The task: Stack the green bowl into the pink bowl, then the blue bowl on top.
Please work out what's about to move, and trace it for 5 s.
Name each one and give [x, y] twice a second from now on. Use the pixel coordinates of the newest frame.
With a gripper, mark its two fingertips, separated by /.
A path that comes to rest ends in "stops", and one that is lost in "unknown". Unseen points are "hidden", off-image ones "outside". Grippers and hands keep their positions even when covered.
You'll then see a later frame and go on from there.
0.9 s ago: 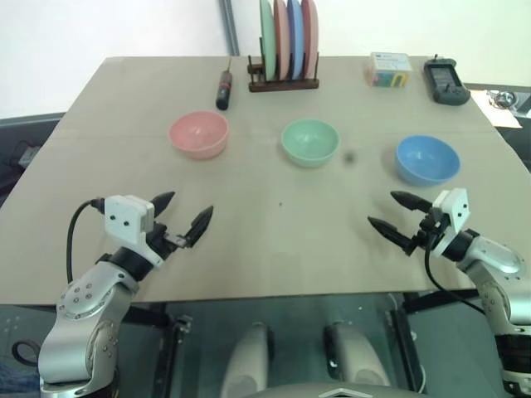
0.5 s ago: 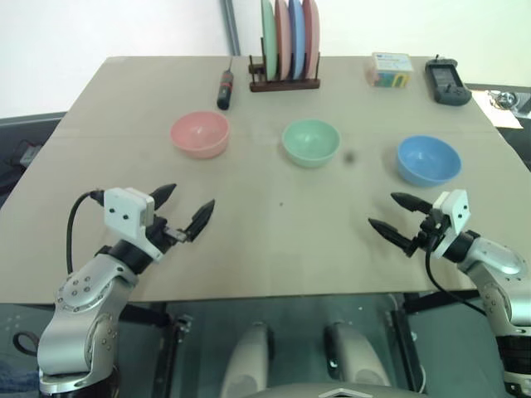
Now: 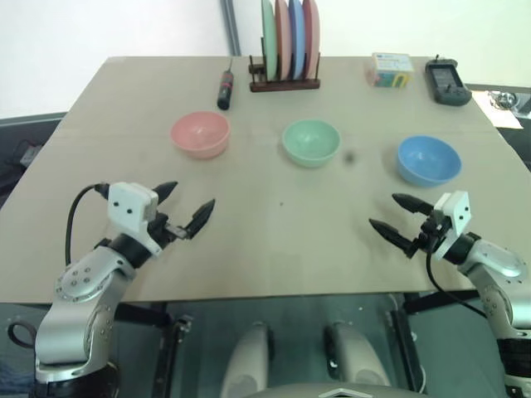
pink bowl: [200, 134] [200, 134] [200, 134] [197, 131] [264, 178] [278, 189] stops
green bowl: [310, 143] [310, 143] [310, 143] [310, 143] [310, 143] [310, 143] [310, 143] [310, 143] [310, 139] [316, 132] [279, 146]
left gripper: [178, 182]/[215, 198] [184, 146]/[213, 159] [205, 142]/[228, 163] [216, 148]/[223, 153] [268, 195]/[274, 205] [287, 177]/[292, 212] [259, 163]/[277, 196] [188, 180]/[220, 200] [162, 196]/[200, 211] [166, 195]/[204, 211] [174, 185]/[206, 207]
right gripper: [392, 195]/[368, 220] [358, 170]/[335, 205] [350, 158]/[325, 196] [358, 155]/[329, 193] [354, 154]/[327, 193] [353, 153]/[328, 195] [349, 153]/[332, 192] [319, 141]/[311, 177] [310, 153]/[305, 165] [312, 153]/[306, 163] [284, 161]/[279, 180]

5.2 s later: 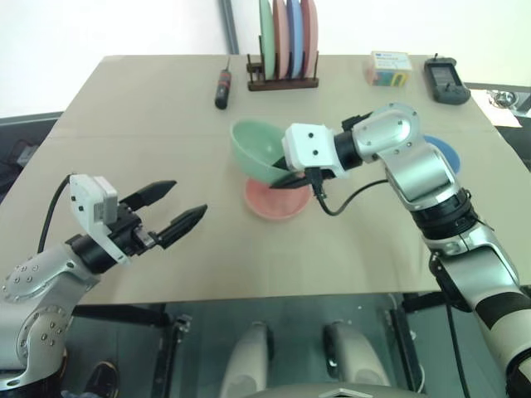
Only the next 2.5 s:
green bowl: [265, 152] [281, 191] stops
blue bowl: [428, 160] [428, 160] [428, 160] [421, 154] [372, 130] [290, 132]
left gripper: [177, 182]/[207, 205] [219, 157]/[243, 185] [286, 132]/[304, 167] [291, 133]/[308, 168] [255, 152]/[274, 185] [194, 180]/[217, 208]
right gripper: [272, 165]/[269, 187] [309, 152]/[306, 186] [405, 155]/[388, 169] [397, 162]/[389, 168] [354, 147]/[345, 155] [285, 156]/[275, 170]

